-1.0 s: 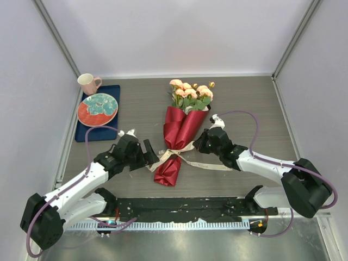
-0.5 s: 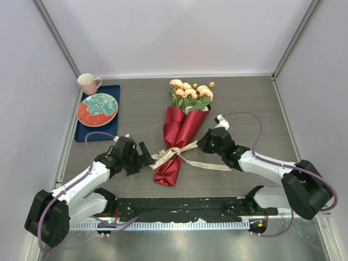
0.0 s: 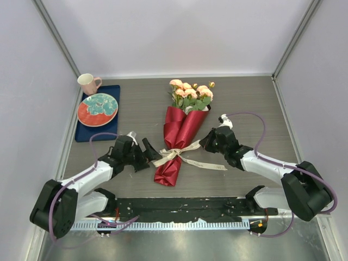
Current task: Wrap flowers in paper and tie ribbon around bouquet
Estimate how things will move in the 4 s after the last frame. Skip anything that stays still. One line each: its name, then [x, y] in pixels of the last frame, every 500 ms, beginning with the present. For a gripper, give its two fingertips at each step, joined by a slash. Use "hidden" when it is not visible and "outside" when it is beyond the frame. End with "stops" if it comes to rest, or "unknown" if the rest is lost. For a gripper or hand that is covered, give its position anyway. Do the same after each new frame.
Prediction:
cream printed ribbon: [185, 157] [183, 157] [181, 157] [178, 158] [175, 160] [174, 158] [176, 157] stops
robot's left gripper: [149, 165]/[161, 156] [158, 161]/[158, 161] [150, 164]/[156, 160] [148, 161]/[148, 161] [137, 169]/[137, 169] [135, 167]/[135, 167] [134, 165]/[134, 165] [135, 163]/[135, 163] [124, 154]/[124, 154]
robot's right gripper: [200, 142]/[200, 142] [200, 143]/[200, 143] [200, 143]/[200, 143] [201, 143]/[201, 143] [206, 144]/[206, 144] [213, 144]/[213, 144] [222, 146]/[222, 146] [228, 149]/[228, 149] [216, 143]/[216, 143]

